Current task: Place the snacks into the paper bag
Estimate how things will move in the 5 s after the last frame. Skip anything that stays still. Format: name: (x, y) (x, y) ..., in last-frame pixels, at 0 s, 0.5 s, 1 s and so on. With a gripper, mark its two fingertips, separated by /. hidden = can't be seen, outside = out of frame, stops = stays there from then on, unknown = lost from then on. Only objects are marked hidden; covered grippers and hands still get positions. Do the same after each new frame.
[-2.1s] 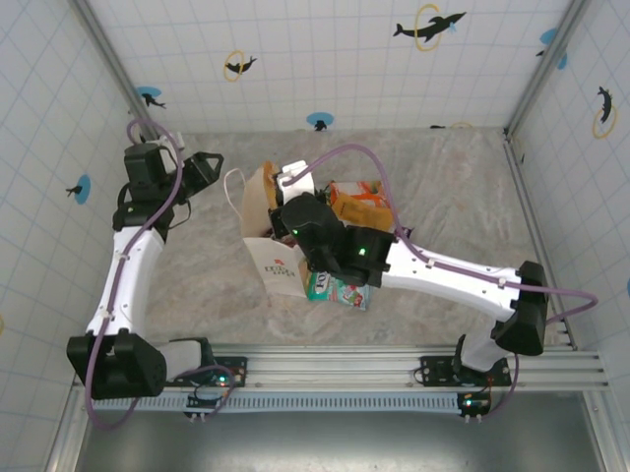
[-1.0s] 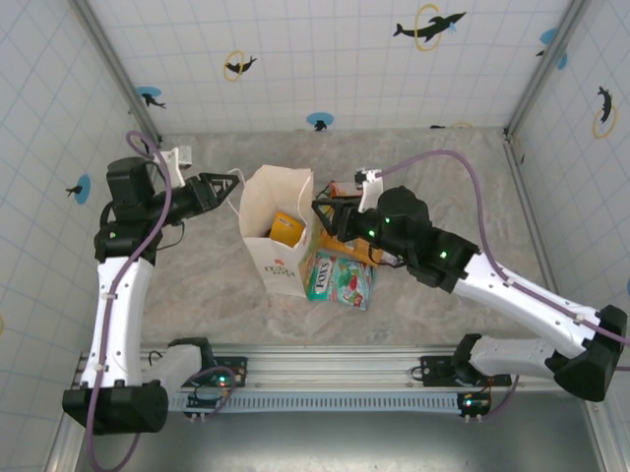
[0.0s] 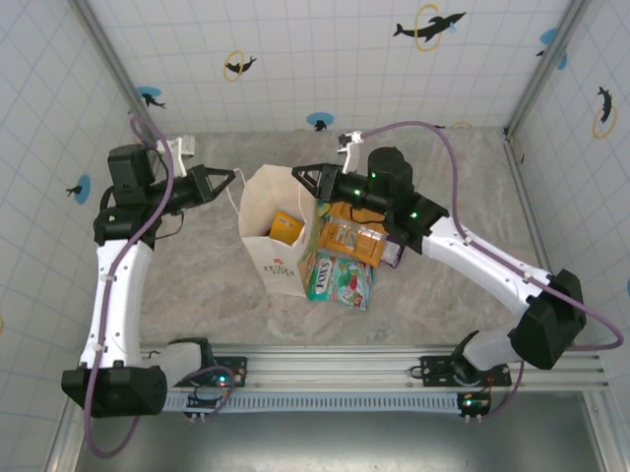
white paper bag: (280, 230) (265, 221) (251, 212) stops
yellow snack packet: (285, 229) (271, 221) (256, 212) stops
large amber snack pouch: (356, 229) (356, 229) (356, 229) (356, 229) (356, 229) (356, 229) (353, 229) (345, 228) (349, 218) (350, 183) (308, 138)
robot's left gripper: (234, 175)/(234, 175) (223, 165)/(223, 165) (211, 167)/(211, 167) (209, 169)/(209, 169) (199, 178)/(213, 172) (202, 197)/(219, 189) stops
robot's right gripper: (294, 171)/(302, 171) (296, 159)/(296, 159) (290, 151)/(299, 153) (353, 182)/(370, 182) (385, 231)/(403, 234) (380, 231)/(397, 234) (365, 225)/(378, 226) (359, 220)/(370, 221) (366, 209)/(367, 209) (373, 182)/(373, 182) (333, 141)/(333, 141)

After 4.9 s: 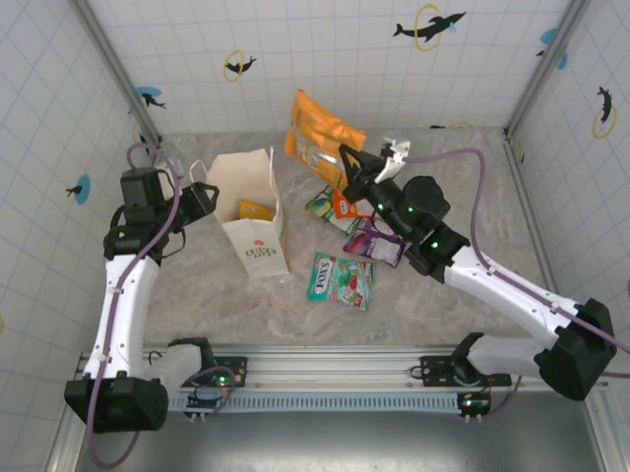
large amber snack pouch: (322, 141) (261, 133) (241, 143) (240, 150) (243, 151) (258, 197) (269, 199) stops
robot's right gripper: (344, 147)/(344, 147) (281, 142)/(282, 142) (258, 152)/(258, 152) (254, 159)/(255, 159) (258, 160)/(258, 160) (249, 166)/(266, 162) (271, 162)/(290, 156) (375, 203)/(392, 205) (403, 234)/(419, 245) (389, 236)/(401, 248) (391, 235)/(393, 236)

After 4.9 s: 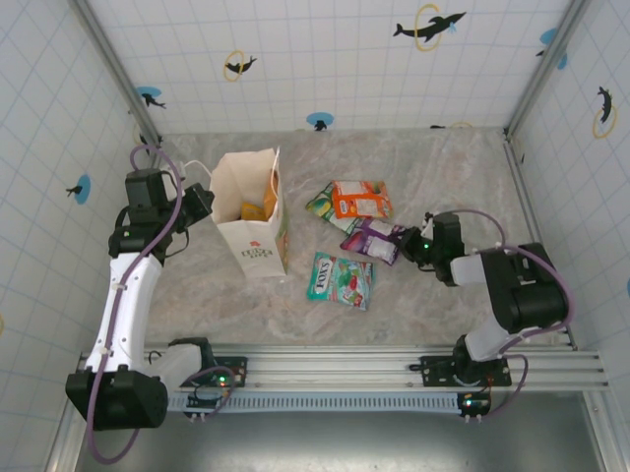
purple snack packet: (374, 240) (393, 227) (382, 187) (306, 131) (278, 144) (249, 156) (244, 185) (241, 203) stops
robot's right gripper: (390, 236)/(393, 239) (399, 219)/(399, 220) (384, 185)/(384, 185) (310, 133)/(311, 133) (256, 132)/(257, 131) (254, 156)/(254, 156) (245, 153)/(262, 149) (293, 154)/(311, 151) (382, 185)/(394, 193) (388, 199)/(395, 212) (381, 195)/(384, 209)

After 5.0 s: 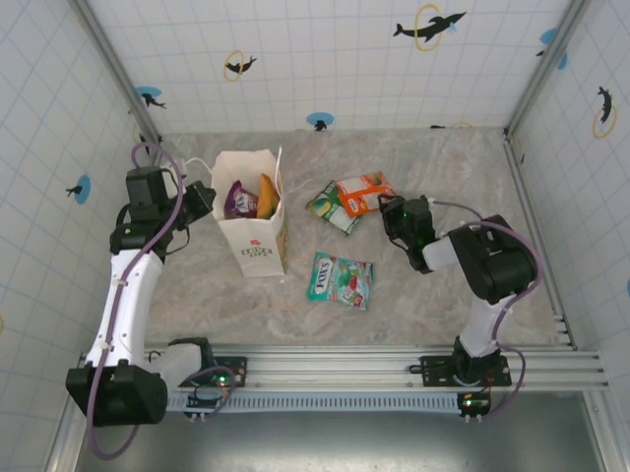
orange and white snack packet: (366, 194) (366, 194) (365, 192) (369, 192) (353, 176) (337, 159) (318, 145) (287, 139) (249, 136) (237, 146) (239, 182)
robot's right gripper: (381, 195)/(384, 209) (376, 196)/(379, 210) (375, 190)/(377, 203) (379, 195)/(380, 198) (383, 182)/(385, 185) (367, 158)/(370, 160) (327, 145)/(331, 146) (298, 146)/(304, 144) (254, 143)/(260, 140) (235, 152)/(241, 150) (226, 158)/(247, 150)

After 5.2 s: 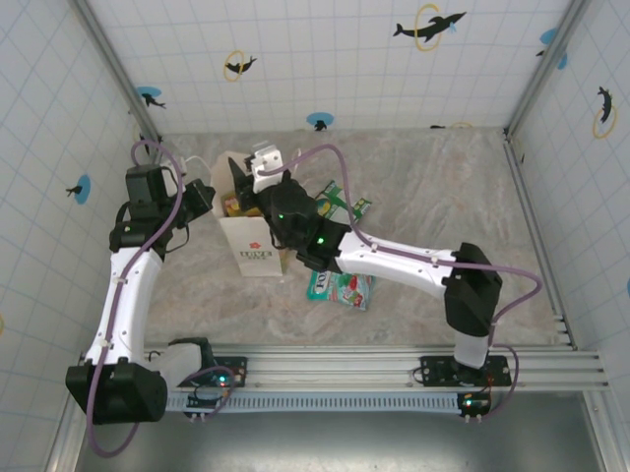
green snack packet: (338, 207) (338, 207) (338, 207) (338, 207) (338, 207) (337, 206) (341, 198) (342, 176) (316, 152) (281, 140) (251, 146)
robot's right gripper: (232, 159)/(253, 151) (326, 170)/(345, 168) (377, 205)/(391, 211) (358, 210)/(368, 220) (352, 208)/(360, 218) (350, 206)/(353, 210) (355, 197)/(356, 199) (353, 171)/(355, 172) (325, 155)/(328, 155) (287, 157)/(291, 155) (263, 149)/(267, 147)

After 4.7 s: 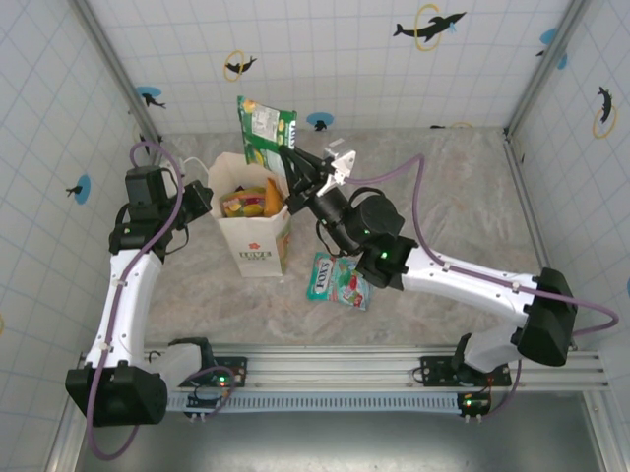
green snack packet: (267, 136) (241, 152) (242, 204) stops
teal Fox's candy packet: (341, 280) (341, 280) (341, 280) (341, 280) (341, 280) (341, 280) (340, 280) (338, 280) (334, 281) (339, 265) (352, 220)
robot's right gripper: (283, 148)/(287, 146) (255, 157)/(258, 156) (252, 152)/(266, 148) (291, 165)/(306, 161) (358, 243)/(374, 246) (376, 278)/(390, 285) (366, 274)/(378, 280) (358, 270)/(368, 276) (361, 273)/(362, 273) (364, 253)/(364, 253) (371, 215)/(371, 215)

